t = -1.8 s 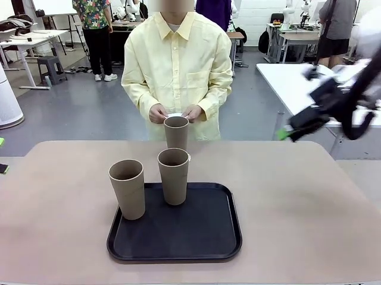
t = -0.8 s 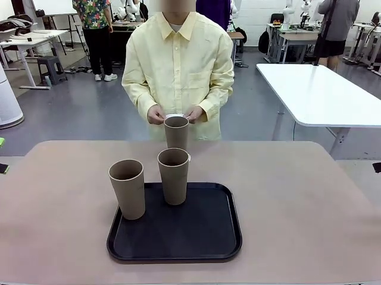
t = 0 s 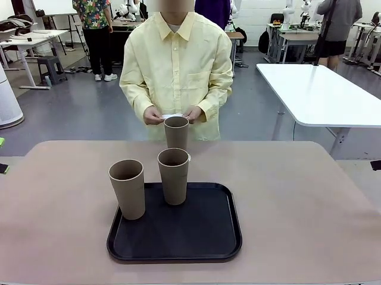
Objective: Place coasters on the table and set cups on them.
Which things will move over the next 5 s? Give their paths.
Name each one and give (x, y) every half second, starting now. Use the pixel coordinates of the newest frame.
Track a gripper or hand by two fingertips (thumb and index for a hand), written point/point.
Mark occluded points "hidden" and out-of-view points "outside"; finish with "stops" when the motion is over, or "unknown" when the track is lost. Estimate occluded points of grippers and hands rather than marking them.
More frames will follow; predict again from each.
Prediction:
white paper coaster: (171, 116) (112, 149) (85, 166) (83, 169) stops
white paper coaster: (177, 117) (179, 117) (181, 116) (178, 118) (172, 120) (169, 121) (169, 121) (173, 121) (176, 122) (180, 122) (180, 122)
hand on the left: (162, 117)/(164, 120) (105, 145)/(102, 145) (80, 162)/(74, 159) (125, 141)/(123, 143) (160, 123)/(160, 127) (163, 121)/(163, 125) (163, 121)/(163, 125) (165, 121)/(165, 125) (167, 122)/(167, 125) stops
robot's left gripper: (3, 145)/(8, 169) (3, 145)/(8, 169) (3, 145)/(8, 169) (3, 145)/(8, 169) (3, 145)/(8, 169) (7, 146)/(10, 167) (28, 144)/(23, 144) (36, 151)/(35, 136) (42, 158)/(43, 138) (42, 157)/(42, 138) (57, 156)/(60, 135)

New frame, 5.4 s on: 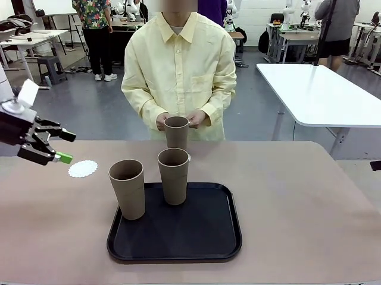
robot's left gripper: (71, 158)/(75, 138) (76, 179)/(82, 157) (75, 181)/(81, 159) (76, 183)/(83, 161) (78, 195)/(89, 175) (77, 203)/(92, 183) (77, 205)/(92, 185) (78, 206)/(94, 186) (89, 202)/(104, 183) (96, 200)/(110, 179) (100, 202)/(114, 180)

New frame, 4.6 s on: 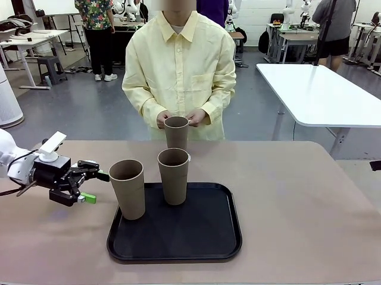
brown cup: (127, 189) (127, 189) (127, 189) (127, 189) (127, 189) (128, 189) (128, 189) (126, 187) (116, 170) (108, 151) (104, 148)
robot's left gripper: (96, 200)/(110, 179) (102, 201)/(116, 180) (112, 197)/(124, 176) (117, 201)/(129, 180) (121, 206)/(133, 186) (126, 210)/(139, 190) (139, 203)/(140, 201) (130, 210)/(141, 192) (118, 192)/(130, 174) (111, 174)/(123, 156) (111, 170)/(122, 152)

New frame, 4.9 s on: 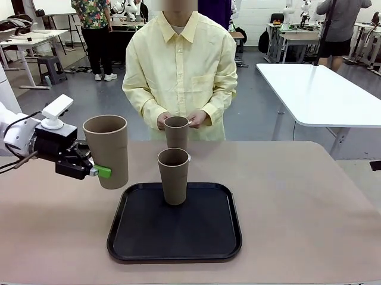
brown cup: (108, 151) (88, 136) (69, 121) (61, 115) (60, 116) (61, 119) (65, 128) (68, 136) (70, 141) (72, 145) (73, 148)
robot's left gripper: (111, 175)/(123, 157) (101, 139)/(108, 126) (76, 130)/(81, 119) (67, 132)/(72, 122) (67, 132)/(72, 122) (68, 135)/(73, 124) (74, 150)/(80, 137) (74, 150)/(80, 138) (75, 156)/(82, 144) (77, 160)/(83, 148) (78, 162)/(84, 150)

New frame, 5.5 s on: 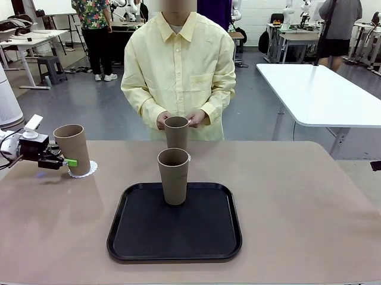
white paper coaster: (179, 122) (179, 122) (179, 122) (179, 122) (179, 121) (178, 121) (178, 121) (177, 121) (176, 121) (175, 122) (171, 122)
robot's left gripper: (78, 164)/(84, 152) (78, 164)/(85, 152) (76, 166)/(85, 152) (74, 166)/(83, 152) (70, 168)/(79, 154) (53, 171)/(63, 155) (11, 156)/(17, 135) outside/(4, 141) outside/(7, 140) outside/(7, 140) (1, 161)/(5, 139)

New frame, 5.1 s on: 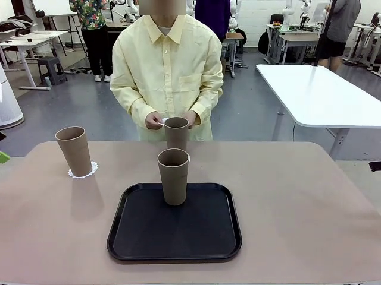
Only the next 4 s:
white paper coaster: (170, 122) (177, 121) (181, 119) (181, 120) (183, 122) (194, 121) (222, 135) (253, 154) (284, 173)
hand on the left: (161, 122)/(161, 126) (167, 120)/(167, 124) (171, 117)/(170, 122) (170, 119)/(168, 123) stops
hand on the right: (181, 120)/(184, 124) (187, 119)/(188, 124) (190, 119)/(189, 123) (189, 120)/(189, 124) (191, 121)/(190, 125) (203, 121)/(198, 125) (228, 135)/(225, 136) (256, 152)/(256, 150) (284, 170)/(287, 164)
robot's left gripper: (5, 160)/(3, 139) (16, 161)/outside (20, 163)/(2, 160) outside outside outside stops

